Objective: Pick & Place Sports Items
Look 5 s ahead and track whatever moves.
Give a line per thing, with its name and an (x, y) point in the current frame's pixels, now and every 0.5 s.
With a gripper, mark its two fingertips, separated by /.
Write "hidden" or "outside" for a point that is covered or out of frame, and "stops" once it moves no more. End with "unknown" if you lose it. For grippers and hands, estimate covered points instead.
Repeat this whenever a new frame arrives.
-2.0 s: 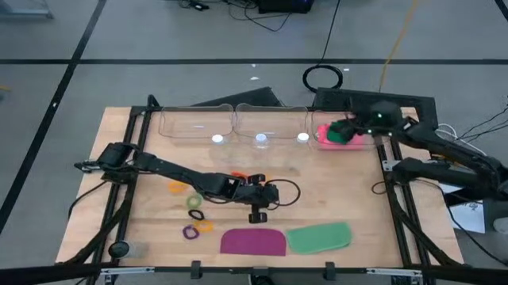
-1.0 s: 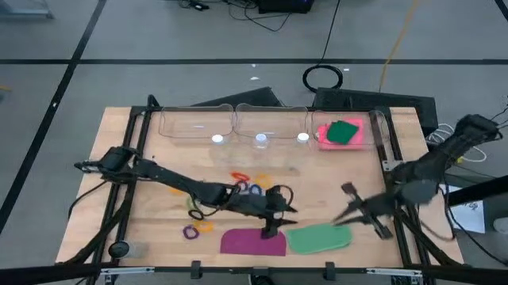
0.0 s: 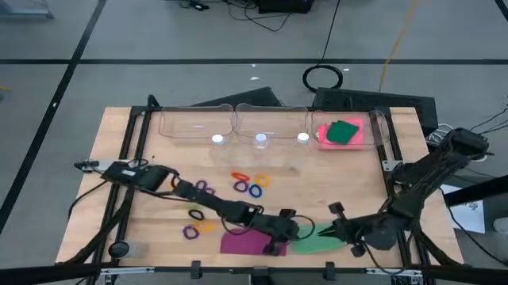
light green cloth: (319, 237) (314, 218) (314, 212) (314, 211) (314, 212) (314, 212) (313, 213) (311, 213) (309, 214) (306, 213) (302, 214)
left gripper: (298, 235)/(296, 239) (297, 218)/(295, 221) (293, 212)/(291, 215) stops
right gripper: (317, 233)/(320, 236) (321, 226)/(323, 228) (329, 197)/(334, 202) (337, 199)/(337, 203) (337, 200)/(337, 204) (337, 201)/(337, 206) (334, 203)/(335, 207) (327, 204)/(328, 208) (322, 206)/(323, 209) (317, 203)/(317, 206) (308, 205)/(309, 208)

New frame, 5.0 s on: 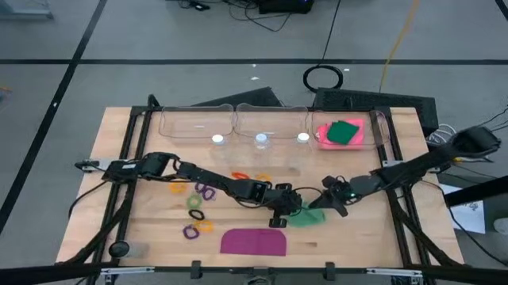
light green cloth: (302, 214) (299, 214) (295, 212) (290, 211) (287, 210) (286, 210) (286, 210) (286, 211) (287, 211) (288, 210) (292, 208)
left gripper: (294, 211)/(293, 214) (294, 211)/(293, 214) (292, 207)/(290, 210) (289, 203)/(288, 207) (287, 201)/(286, 205) (287, 202)/(285, 206) (286, 204)/(284, 208) (288, 205)/(287, 209) (291, 206)/(289, 210) (286, 209)/(285, 212) (294, 210)/(292, 213)
right gripper: (308, 205)/(309, 208) (301, 208)/(302, 211) stops

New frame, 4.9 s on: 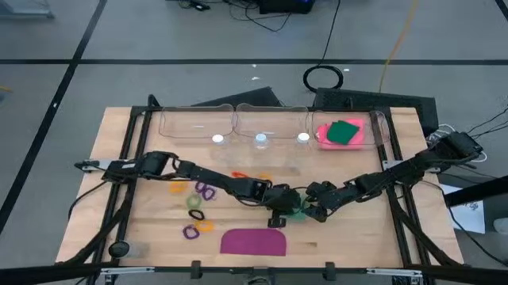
light green cloth: (292, 208) (294, 209) (295, 208) (300, 203) (309, 201) (315, 203) (317, 203) (315, 203) (321, 184) (330, 160) (339, 136)
right gripper: (305, 199)/(301, 211) (306, 202)/(302, 211) (307, 202)/(306, 206) (310, 199)/(309, 202) (313, 193)/(315, 196) (321, 188)/(322, 190) (313, 187)/(318, 198) (307, 189)/(313, 198) (317, 175)/(322, 181) (331, 155)/(334, 160) (345, 136)/(347, 139)

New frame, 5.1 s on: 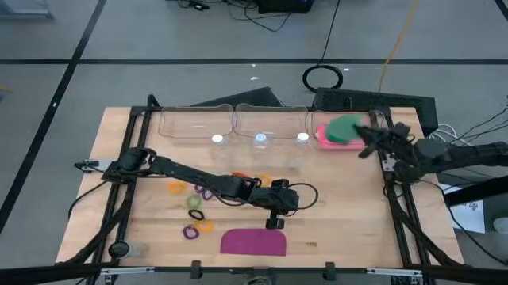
purple cloth: (253, 242) (253, 242) (253, 242) (253, 242) (253, 242) (253, 242) (253, 242) (261, 237) (279, 224) (297, 211) (302, 207)
left gripper: (298, 203)/(297, 211) (298, 202)/(297, 210) (298, 202)/(297, 210) (298, 202)/(297, 210) (298, 202)/(297, 210) (285, 213)/(283, 222) (269, 226)/(265, 237) (265, 230)/(260, 240) (278, 220)/(275, 228) (292, 211)/(289, 216) (293, 209)/(291, 213)
right gripper: (353, 126)/(355, 129) (343, 126)/(344, 129) (340, 127)/(341, 131) (338, 130)/(339, 133) (338, 126)/(341, 134) (332, 154)/(334, 162) (324, 191)/(325, 196) (319, 214)/(319, 217) (317, 215)/(318, 218) (316, 217)/(316, 220) (315, 212)/(316, 221)

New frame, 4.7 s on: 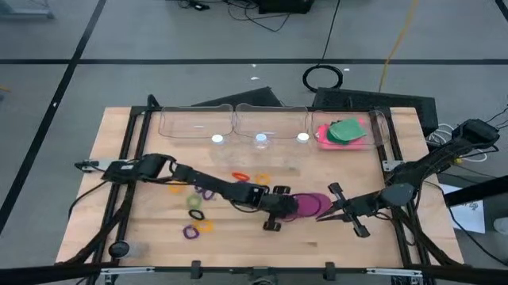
purple cloth: (305, 206) (301, 207) (302, 208) (303, 208) (302, 208) (300, 208) (299, 207) (293, 211) (289, 216) (289, 222) (289, 226)
left gripper: (297, 207)/(295, 211) (290, 211)/(288, 214) (285, 212)/(283, 215) (283, 212)/(281, 215) (283, 212)/(281, 215) (283, 212)/(281, 215) (283, 212)/(281, 215) (284, 213)/(282, 216) (286, 214)/(284, 217) (292, 217)/(289, 221) (292, 221)/(290, 225)
right gripper: (315, 218)/(316, 221) (314, 208)/(315, 221) (328, 200)/(326, 211) (334, 198)/(331, 207) (329, 202)/(324, 212) (325, 206)/(322, 213) (320, 203)/(318, 207) (304, 206)/(303, 209) (296, 209)/(294, 213) (296, 209)/(294, 213) (296, 203)/(295, 210)

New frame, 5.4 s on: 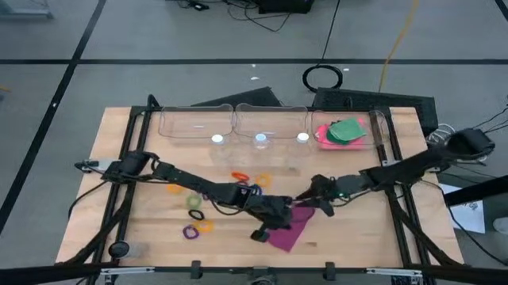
purple cloth: (289, 226) (288, 226) (286, 226) (286, 225) (292, 216) (302, 203) (312, 190) (316, 167) (320, 142) (331, 123) (344, 119)
left gripper: (291, 224)/(289, 228) (285, 224)/(283, 228) (280, 226)/(278, 230) (278, 226)/(276, 232) (279, 225)/(277, 231) (280, 223)/(277, 230) (280, 221)/(278, 228) (281, 219)/(278, 226) stops
right gripper: (295, 199)/(295, 206) (294, 208)/(296, 223) (291, 219)/(294, 233) (290, 222)/(292, 230) (297, 215)/(299, 219) (310, 200)/(311, 204) (322, 185)/(324, 188) (327, 163)/(328, 166) (329, 138)/(331, 141) (336, 122)/(338, 125) (344, 120)/(345, 123)

